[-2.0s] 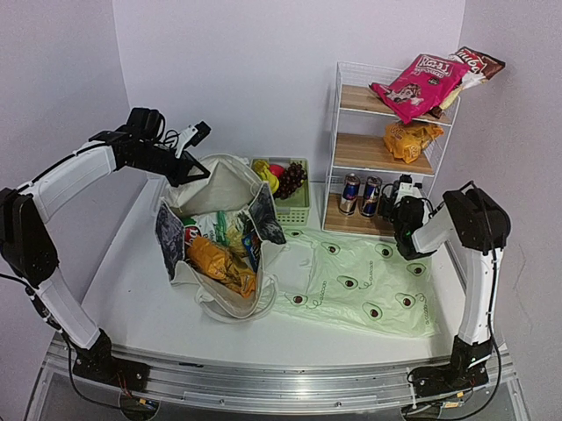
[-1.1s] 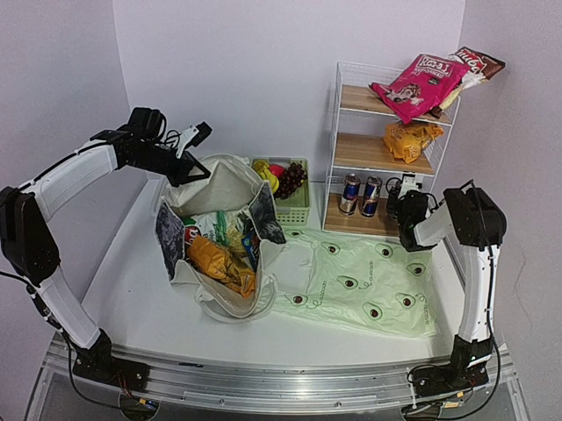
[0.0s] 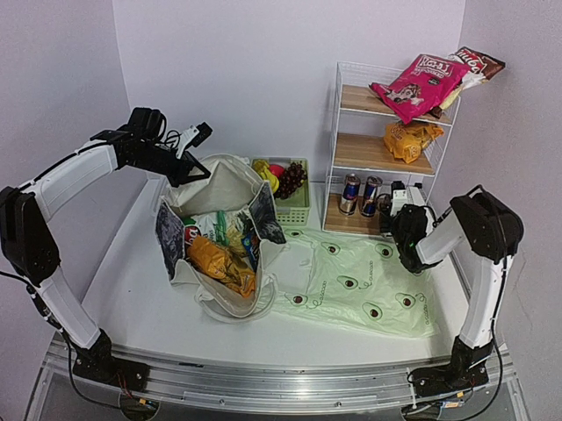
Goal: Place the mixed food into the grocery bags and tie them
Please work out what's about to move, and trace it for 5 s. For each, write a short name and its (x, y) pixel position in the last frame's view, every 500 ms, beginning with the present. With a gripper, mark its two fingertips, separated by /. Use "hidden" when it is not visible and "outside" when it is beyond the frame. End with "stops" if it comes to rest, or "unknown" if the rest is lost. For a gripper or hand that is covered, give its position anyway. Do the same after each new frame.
silver drink can: (385, 211) (362, 201) (255, 193) (217, 211) (232, 242) (237, 250) (232, 251) (228, 252) hidden hidden hidden
canvas tote bag: (220, 237) (220, 237) (220, 237) (220, 237) (220, 237) (219, 237) (213, 238) (198, 243) (161, 261) (156, 260) (157, 254)
orange snack bag: (220, 266) (220, 266) (220, 266) (220, 266) (220, 267) (220, 268) (216, 269) (197, 277) (141, 300) (129, 291) hidden
green and white chip bag: (213, 231) (213, 231) (213, 231) (213, 231) (212, 231) (211, 231) (203, 231) (185, 240) (147, 272) (139, 269) hidden
robot's left gripper: (208, 175)/(209, 176) (207, 174)/(207, 174) (206, 173)/(206, 173) (205, 172)/(205, 173) (203, 170)/(204, 170) (201, 170)/(202, 170) (200, 170)/(200, 171) (165, 168)/(165, 169) (111, 198)/(115, 202) (132, 159)/(149, 184) (171, 191)/(178, 224)
robot's right gripper: (382, 204)/(397, 203) (365, 193)/(381, 187) (242, 175)/(254, 155) (199, 218)/(211, 202) (196, 205)/(222, 177) (257, 259)/(294, 240) (258, 264)/(276, 259) (242, 260)/(243, 260) (181, 241)/(183, 241) (181, 227)/(182, 228) (187, 220)/(189, 221)

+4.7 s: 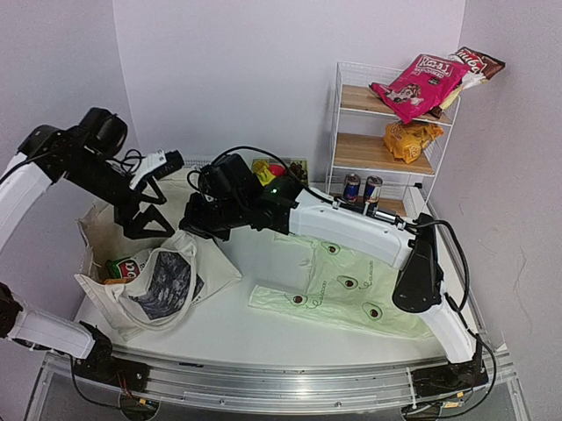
canvas tote bag: (155, 259) (158, 252) (160, 246) (162, 239) (161, 237) (159, 236) (159, 235) (162, 236) (162, 236) (136, 251) (113, 256)
green and white chip bag: (138, 267) hidden hidden hidden hidden hidden hidden (145, 246) (142, 246) (131, 249) (118, 242)
white basket of vegetables: (186, 191) (188, 191) (190, 191) (191, 191) (193, 191) (194, 191) (195, 190) (195, 190) (195, 190) (181, 192) (174, 193)
robot's left gripper: (163, 200)/(172, 232) (180, 227)/(182, 261) (175, 221)/(181, 250) (168, 232)/(168, 233) (167, 208)/(175, 221) (144, 155)/(164, 181) (142, 149)/(158, 172) (136, 140)/(153, 165) (137, 186)/(141, 192) (102, 215)/(102, 216) (50, 228)/(50, 228)
robot's right gripper: (184, 223)/(185, 224) (190, 217)/(192, 217) (198, 210)/(199, 211) (188, 212)/(211, 220) (209, 216)/(234, 205) (211, 233)/(234, 222) (209, 231)/(232, 221) (209, 231)/(233, 222) (209, 229)/(221, 225) (185, 231)/(185, 230) (179, 224)/(196, 223)

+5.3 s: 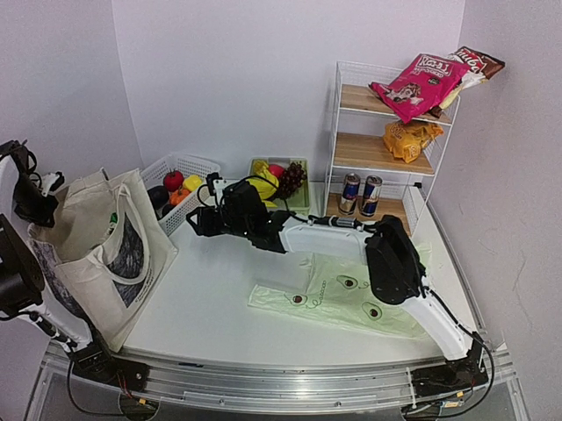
white basket of vegetables: (173, 193) (173, 193) (173, 193) (173, 193) (174, 194) (178, 194) (185, 194) (190, 192) stops
robot's left gripper: (52, 224)/(52, 224) (42, 194)/(60, 201) (152, 126)/(169, 143) (189, 167)/(210, 183) (167, 204)/(183, 212) (192, 208)/(195, 208) (216, 205)/(220, 205) (219, 196)/(222, 194) (219, 195)/(228, 192) (220, 187)/(232, 185) (224, 180)/(237, 181)
robot's right gripper: (190, 218)/(208, 216) (208, 207)/(228, 201) (233, 222)/(253, 215) (268, 236)/(289, 228) (278, 240)/(300, 231) (282, 243)/(304, 234) (290, 246)/(312, 237) (318, 256)/(342, 251) (315, 263)/(337, 262) (317, 266)/(327, 265) (319, 267)/(319, 267)

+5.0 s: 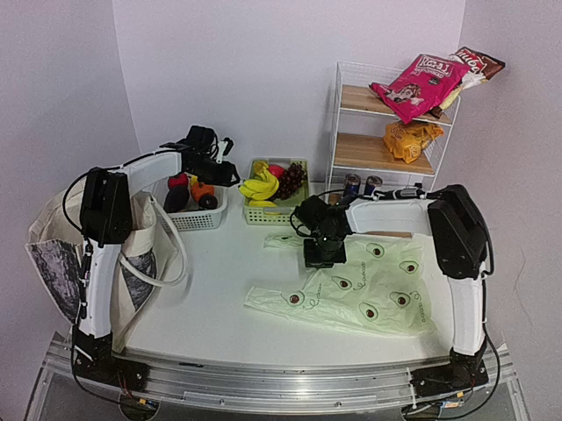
green avocado-print plastic bag: (353, 284) (307, 275) (269, 268) (259, 265) (255, 269) (258, 267) (262, 264) (266, 261) (262, 252) stops
robot's left gripper: (224, 180)/(237, 181) (207, 181)/(220, 185) (224, 227)/(239, 233) (237, 239)/(242, 240) (231, 240)/(231, 240) (197, 210)/(198, 210) (200, 212)/(204, 223) (191, 163)/(198, 211) (204, 193)/(204, 235) (211, 219)/(205, 248) (229, 221)/(220, 252)
robot's right gripper: (318, 266)/(319, 266) (292, 237)/(292, 237) (253, 223)/(254, 223) (241, 220)/(242, 220) (254, 228)/(254, 229) (314, 230)/(314, 230) (302, 223)/(302, 223) (282, 204)/(282, 203) (275, 201)/(276, 200) (272, 193)/(273, 192) (267, 186)/(267, 186)

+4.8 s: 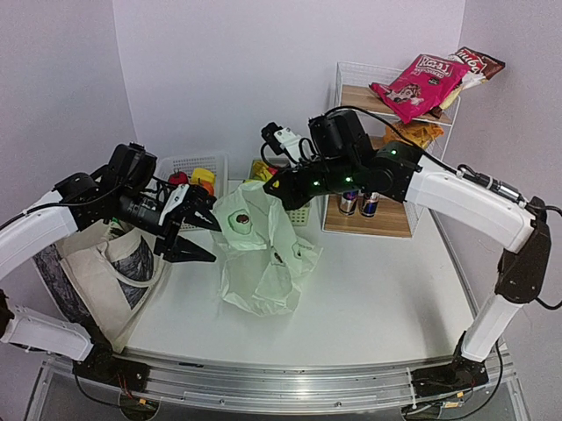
green avocado-print plastic bag: (263, 249) (259, 245) (263, 243) (268, 241) (267, 227) (250, 245) (245, 253) stops
robot's left gripper: (224, 228)/(215, 257) (235, 222)/(227, 255) (255, 230)/(247, 263) (263, 233)/(262, 239) (239, 179)/(239, 179) (206, 215)/(207, 215) (198, 220)/(198, 220) (195, 220)/(196, 220) (198, 224)/(198, 224) (198, 224)/(198, 225) (198, 217)/(199, 217)
robot's right gripper: (266, 189)/(266, 188) (270, 182)/(270, 182) (272, 175)/(272, 175) (268, 174)/(268, 174) (277, 195)/(277, 195) (259, 193)/(284, 197) (254, 156)/(277, 160) (246, 193)/(262, 173) (247, 205)/(256, 179) (250, 202)/(254, 189) (247, 189)/(247, 187)

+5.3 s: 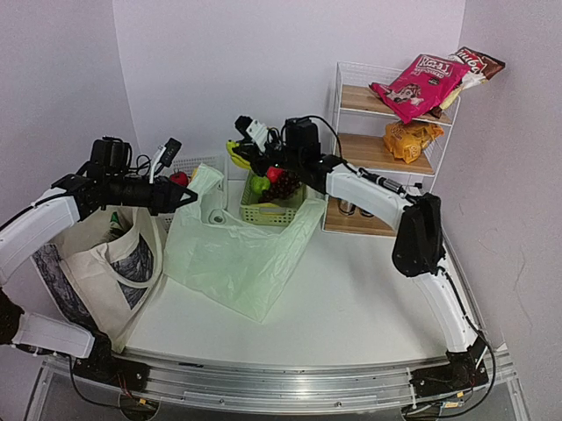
green avocado-print plastic bag: (239, 249) (241, 244) (240, 246) (237, 248) (235, 256) (231, 263) (229, 269) stops
bunch of bananas: (245, 154) (249, 146) (242, 196) (228, 221) (242, 298) (240, 305) (238, 306) stops
robot's left gripper: (195, 197)/(196, 197) (196, 182)/(196, 182) (198, 186)/(198, 187) (198, 187)/(198, 187) (195, 185)/(195, 186) (189, 219)/(189, 219) (188, 224)/(188, 224) (192, 230)/(193, 231) stops
robot's right gripper: (237, 149)/(239, 146) (247, 116)/(250, 117) (253, 158)/(254, 161) (238, 183)/(240, 186) (213, 247)/(236, 241) (221, 166)/(248, 158) (248, 174)/(269, 172) (277, 177)/(296, 180) (282, 179)/(300, 185) (286, 187)/(286, 188) (280, 184)/(281, 184)

